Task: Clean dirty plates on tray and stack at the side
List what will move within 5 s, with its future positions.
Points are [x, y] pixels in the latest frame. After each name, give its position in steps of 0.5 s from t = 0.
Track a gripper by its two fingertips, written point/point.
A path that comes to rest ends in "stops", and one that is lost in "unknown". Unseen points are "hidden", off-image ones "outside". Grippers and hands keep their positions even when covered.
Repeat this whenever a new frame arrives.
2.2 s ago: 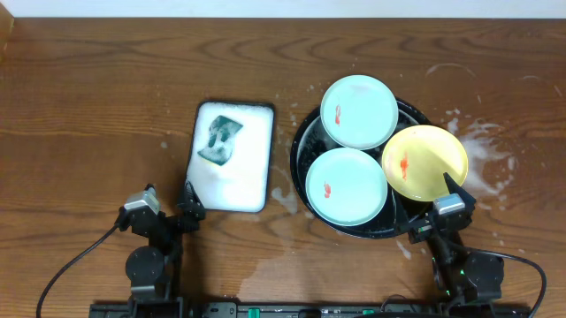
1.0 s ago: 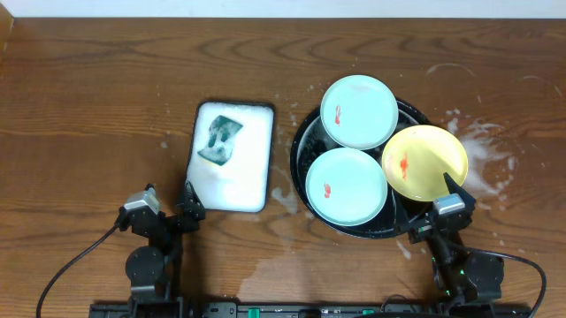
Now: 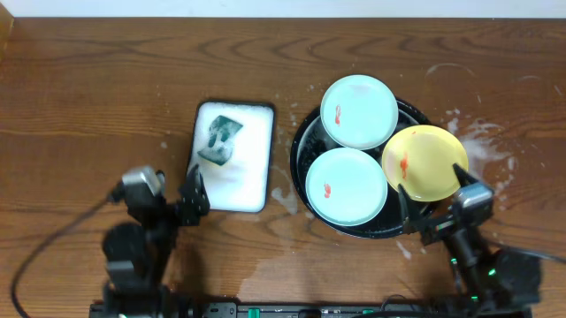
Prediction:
green soapy sponge: [220, 140] [220, 140] hidden hidden hidden [220, 145] [220, 152] [255, 147] [277, 156] [298, 165] [320, 175]
mint green plate: [359, 112] [359, 112] [359, 112] [359, 112] [359, 112] [359, 112] [359, 112] [359, 112] [363, 112] [367, 112] [371, 111]
robot's left gripper: [167, 166]/[204, 165] [197, 151]/[230, 142] [240, 179]/[275, 185] [232, 167]/[268, 172] [208, 143]/[240, 143] [212, 141]/[225, 142] [221, 149]/[224, 150] [255, 142]/[258, 143] [320, 166]/[322, 167] [337, 188]/[340, 188] [314, 171]/[316, 171]
robot's right gripper: [401, 183]/[452, 165] [392, 141]/[438, 135] [386, 186]/[413, 191] [377, 201]/[392, 204] [374, 201]/[394, 206] [374, 203]/[394, 207] [374, 202]/[393, 205] [377, 195]/[385, 196] [381, 192]/[381, 192] stops

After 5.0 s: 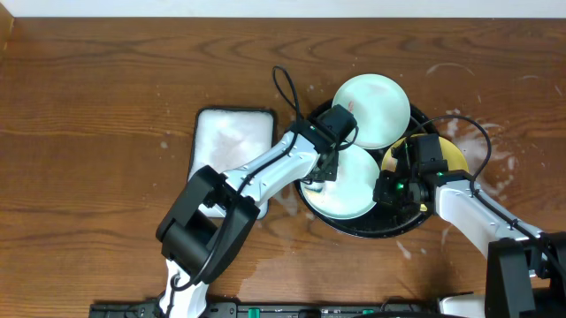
green soapy sponge: [320, 175] [339, 181] [334, 180] [317, 174] [283, 163] [235, 158] [225, 178] stops
mint green plate: [341, 181] [342, 181] [342, 182] [340, 180] [340, 182] [343, 179] [348, 168] [289, 139] [241, 115] [236, 109] [237, 106]
robot's left gripper: [314, 171]/[316, 171] [345, 178]/[348, 178] [340, 191]/[342, 191] [306, 170]/[309, 170] [286, 158]/[289, 158] [224, 152]/[227, 151] [215, 160]/[240, 154] [167, 159]/[200, 147] [145, 184]/[186, 174] stops
robot's right gripper: [377, 192]/[377, 192] [380, 191]/[380, 191] [380, 191]/[380, 191] [377, 194]/[377, 194] [377, 192]/[377, 192] [384, 190]/[384, 190] [389, 166]/[389, 166] [357, 111]/[357, 111] [276, 100]/[276, 100] [259, 100]/[259, 100] [265, 95]/[265, 95]

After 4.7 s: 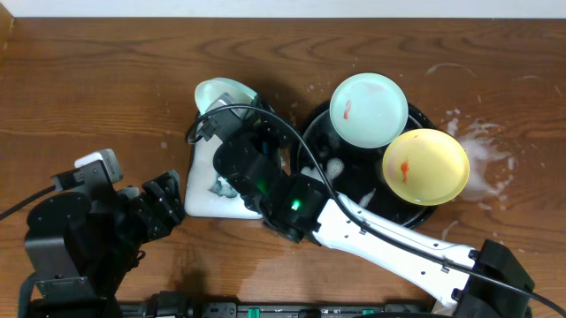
mint green plate: [234, 107] [239, 106] [259, 135] [288, 162] [317, 173] [345, 185] [345, 185] [342, 183] [350, 164] [358, 145] [361, 134]
robot's left gripper: [146, 182]/[186, 171] [146, 181]/[186, 171] [150, 177]/[189, 165] [165, 172]/[202, 162] [173, 168]/[208, 160] [188, 168]/[223, 163] [190, 168]/[229, 165] stops
robot's right gripper: [262, 97]/[262, 97] [266, 95]/[266, 95] [287, 126]/[287, 126] [372, 141]/[372, 141] [383, 183]/[383, 183] [371, 153]/[388, 152] [371, 196]/[388, 197] [378, 195]/[378, 195] [407, 143]/[407, 143] [402, 123]/[402, 123] [381, 133]/[381, 133]

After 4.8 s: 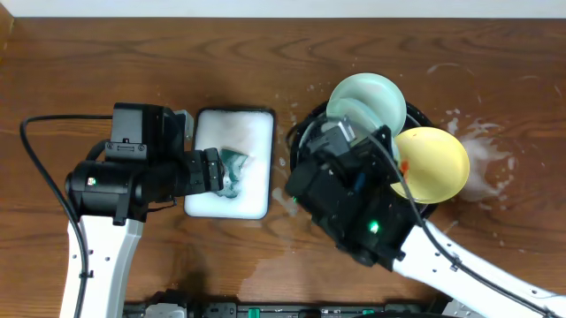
mint green plate: [363, 133] [358, 136] [430, 139] [520, 142] [515, 169] stops
yellow plate: [426, 165] [426, 165] [426, 165] [426, 165] [426, 165] [426, 165] [427, 164] [417, 159] [382, 167] [355, 185] [354, 185]
robot's right gripper: [385, 130]/[385, 130] [381, 133]/[381, 133] [442, 131]/[442, 131] [556, 176]/[556, 176] [544, 177]/[552, 192] [479, 149]/[500, 158] [464, 169]/[472, 172] [473, 172]/[473, 172] [408, 174]/[408, 174] [385, 183]/[402, 187] [391, 187]/[397, 187]

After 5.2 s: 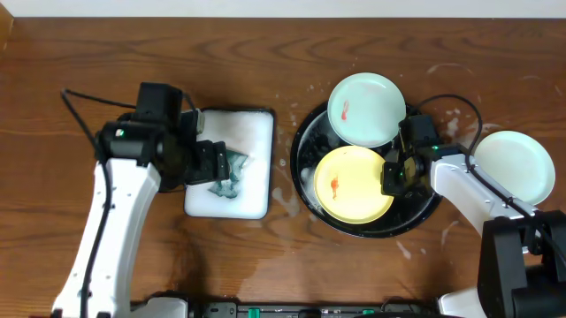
green soapy sponge: [229, 173] [227, 172] [226, 172] [224, 163] [310, 163] [345, 184] [339, 176] [355, 171] [335, 180] [338, 169] [358, 169]
mint green plate: [367, 110] [367, 110] [367, 110] [367, 110] [367, 110] [367, 110] [373, 109] [375, 109] [373, 109] [382, 109] [382, 109]
robot's left gripper: [195, 170]/[233, 165] [210, 168]/[238, 167] [226, 169]/[228, 169] [224, 148]/[226, 148] [316, 147]/[319, 148] [344, 177]/[346, 177] [326, 170]/[329, 171] [356, 162]/[358, 162] [327, 174]/[329, 174] [337, 160]/[339, 160] [352, 162]/[355, 162]

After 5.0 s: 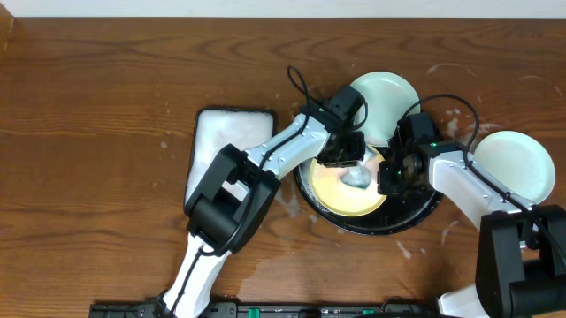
green soapy sponge: [358, 169] [328, 167] [346, 170] [321, 177] [255, 152] [222, 167] [213, 173] stops
yellow plate: [348, 178] [348, 178] [350, 178] [352, 180] [356, 179] [371, 166] [378, 151] [383, 148] [385, 148] [411, 146] [472, 144]
robot's left gripper: [352, 162]/[355, 162] [323, 160]/[325, 160] [344, 164]/[347, 164] [323, 178]/[325, 178] [257, 131]/[262, 131] [207, 152]/[219, 150] [199, 156]/[227, 151] stops
robot's right gripper: [387, 188]/[387, 188] [387, 188]/[387, 188] [388, 187]/[388, 187] [390, 185]/[390, 185] [396, 182]/[396, 182] [412, 158]/[412, 158] [409, 143]/[409, 143] [407, 145]/[407, 145] [408, 143]/[408, 143] [412, 143]/[412, 143] [506, 153]/[506, 153]

